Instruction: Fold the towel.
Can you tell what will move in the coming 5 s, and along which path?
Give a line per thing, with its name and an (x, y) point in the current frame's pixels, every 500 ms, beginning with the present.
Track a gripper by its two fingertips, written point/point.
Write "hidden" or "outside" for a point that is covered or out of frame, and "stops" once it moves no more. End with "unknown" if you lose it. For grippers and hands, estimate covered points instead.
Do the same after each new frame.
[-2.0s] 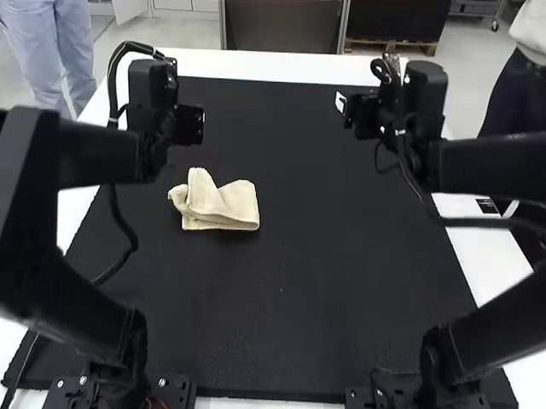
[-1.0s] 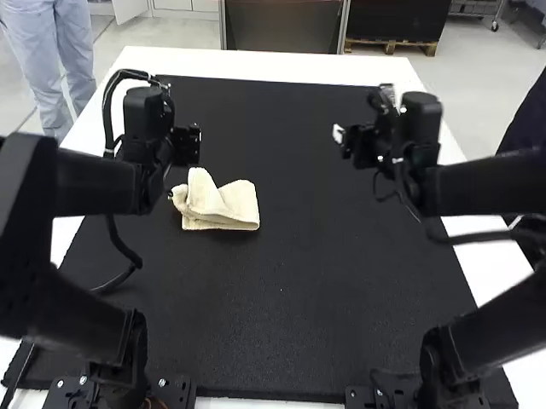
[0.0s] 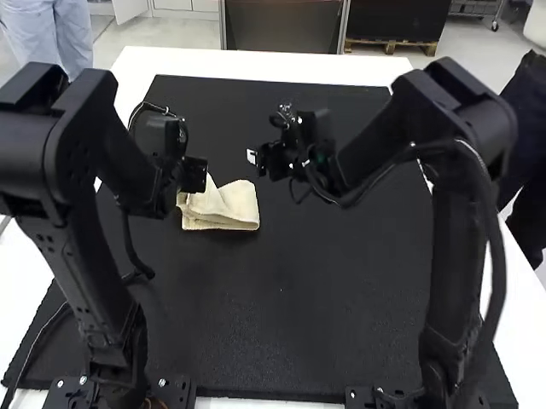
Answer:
robot's left gripper: (168, 160)/(202, 162) (171, 170)/(204, 172) (171, 175)/(203, 177) (172, 170)/(203, 172) (172, 171)/(204, 173) (170, 188)/(202, 190) (167, 182)/(200, 184) (165, 204)/(197, 205) (160, 201)/(192, 202) (175, 163)/(207, 167) (163, 171)/(196, 173)
robot's right gripper: (249, 150)/(274, 139) (238, 161)/(262, 150) (237, 176)/(260, 165) (239, 175)/(260, 165) (237, 173)/(261, 162) (237, 170)/(260, 159) (236, 165)/(260, 154) (241, 162)/(265, 152) (245, 159)/(269, 150) (244, 160)/(268, 150) (242, 182)/(266, 170)

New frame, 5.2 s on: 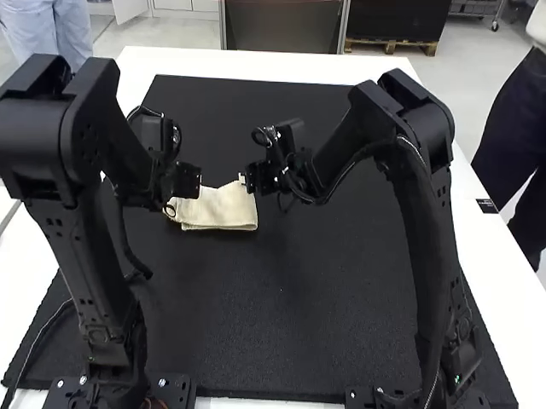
robot's left gripper: (163, 172)/(196, 173) (163, 171)/(196, 173) (163, 171)/(196, 173) (163, 171)/(196, 173) (163, 171)/(196, 172) (169, 169)/(201, 172) (169, 168)/(202, 171) (171, 166)/(204, 169) (172, 152)/(205, 154) (187, 144)/(219, 147) (167, 154)/(200, 154)
robot's right gripper: (241, 174)/(264, 162) (256, 176)/(280, 166) (239, 186)/(262, 172) (229, 189)/(252, 173) (231, 202)/(253, 185) (246, 190)/(269, 176) (244, 191)/(267, 177) (240, 177)/(263, 163) (245, 160)/(269, 148) (279, 132)/(304, 123) (254, 150)/(279, 138)

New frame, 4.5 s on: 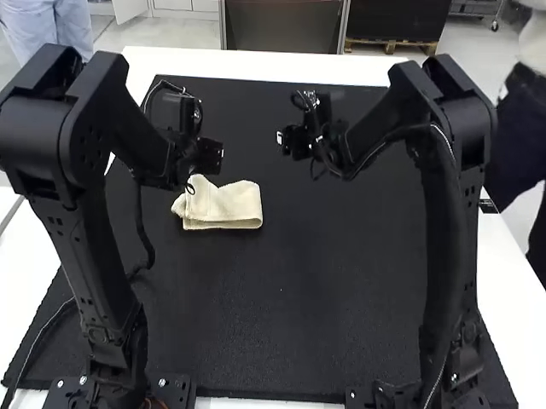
robot's left gripper: (187, 144)/(219, 147) (167, 154)/(200, 154) (174, 141)/(208, 142) (175, 120)/(210, 122) (170, 124)/(206, 125) (158, 114)/(197, 115) (128, 102)/(171, 99) (124, 92)/(169, 89) (126, 93)/(172, 93) (131, 103)/(176, 106) (132, 113)/(176, 117)
robot's right gripper: (279, 132)/(304, 123) (254, 150)/(279, 138) (289, 133)/(314, 125) (326, 119)/(355, 113) (348, 112)/(381, 107) (366, 103)/(402, 97) (392, 113)/(433, 109) (414, 101)/(460, 98) (418, 105)/(467, 101) (422, 109)/(472, 103) (416, 124)/(466, 117)

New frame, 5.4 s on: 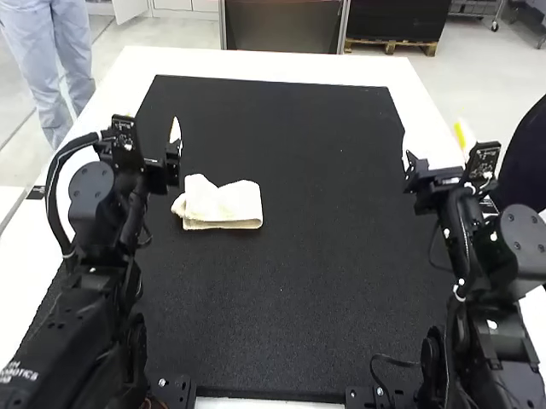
robot's left gripper: (130, 118)/(175, 123) (128, 125)/(174, 131) (128, 129)/(174, 136) (126, 130)/(173, 137) (131, 136)/(177, 144) (132, 136)/(178, 145) (138, 146)/(182, 156) (149, 161)/(190, 173) (147, 172)/(188, 187) stops
robot's right gripper: (411, 130)/(460, 121) (408, 136)/(456, 126) (414, 145)/(462, 135) (406, 155)/(451, 141) (396, 170)/(437, 156) (408, 167)/(452, 158) (417, 177)/(461, 174) (405, 190)/(445, 185) (404, 197)/(445, 191) stops

